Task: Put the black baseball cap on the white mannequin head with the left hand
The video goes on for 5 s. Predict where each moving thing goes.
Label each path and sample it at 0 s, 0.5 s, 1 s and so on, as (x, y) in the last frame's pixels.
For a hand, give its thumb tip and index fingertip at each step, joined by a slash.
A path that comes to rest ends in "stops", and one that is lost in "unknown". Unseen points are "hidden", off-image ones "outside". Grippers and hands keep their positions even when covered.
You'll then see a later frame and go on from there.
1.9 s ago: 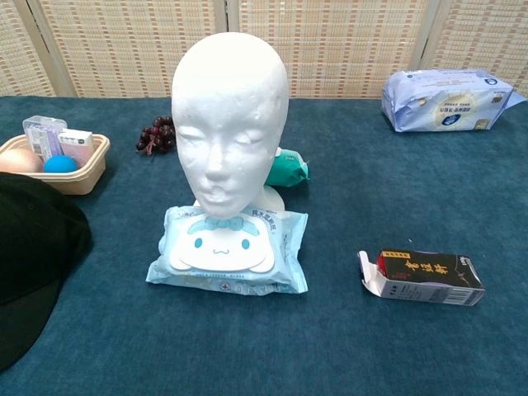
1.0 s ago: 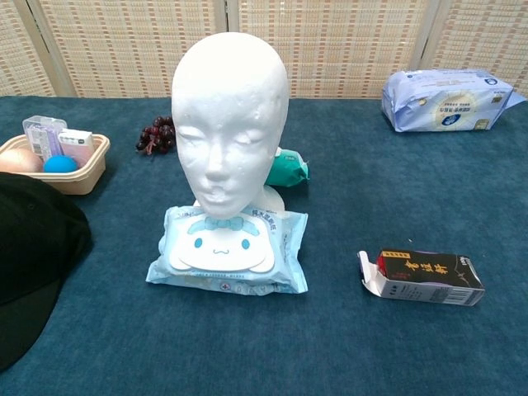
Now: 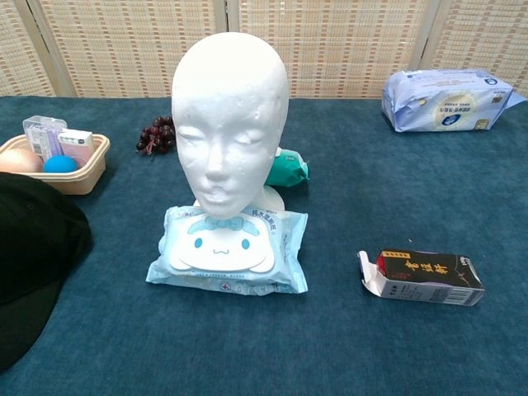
black baseball cap: (15, 262) (15, 262) (15, 262) (15, 262) (18, 246) (19, 229) (15, 217) (11, 213) stops
left robot hand: outside outside (0, 351)/(0, 322) (0, 334)/(0, 305) (0, 314)/(5, 292) (0, 286)/(12, 263) (0, 271)/(4, 248) outside outside outside outside

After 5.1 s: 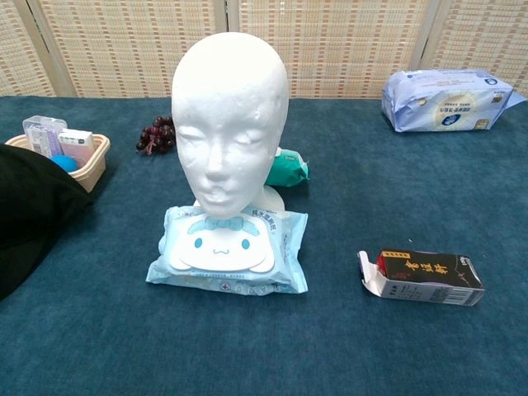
black baseball cap: (10, 214) (10, 214) (10, 214) (10, 212) (10, 192) (12, 174) (16, 165) (16, 160) (14, 160) (12, 158) (6, 149)

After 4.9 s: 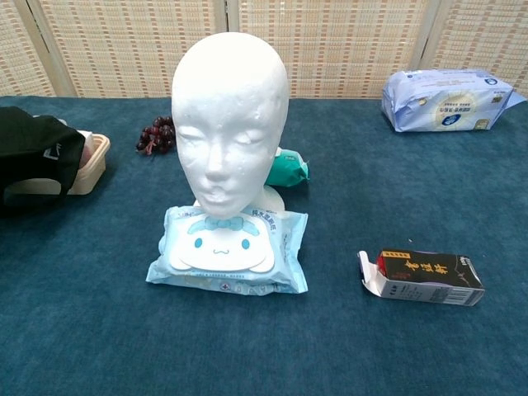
black baseball cap: (7, 154) (5, 130) (12, 62) (59, 24) (113, 0) (169, 0) (180, 7) (194, 5) (221, 4) (235, 10) (243, 15)
left robot hand: outside outside outside outside outside outside outside outside (231, 0)/(243, 0) (262, 0)/(280, 0) (282, 0)/(305, 0)

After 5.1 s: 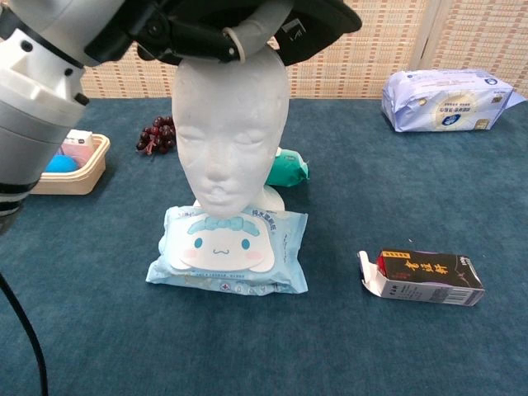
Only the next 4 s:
black baseball cap: (244, 17) (239, 30) (233, 47) (229, 73) (229, 86) (226, 82) stops
left robot hand: (286, 0)/(309, 0) (274, 17)/(303, 2) (259, 61)/(288, 44) (245, 104)/(275, 85) (234, 131)/(270, 106) (230, 156)/(283, 16) (206, 205)/(258, 17) (142, 228)/(188, 35) (75, 239)/(109, 66)

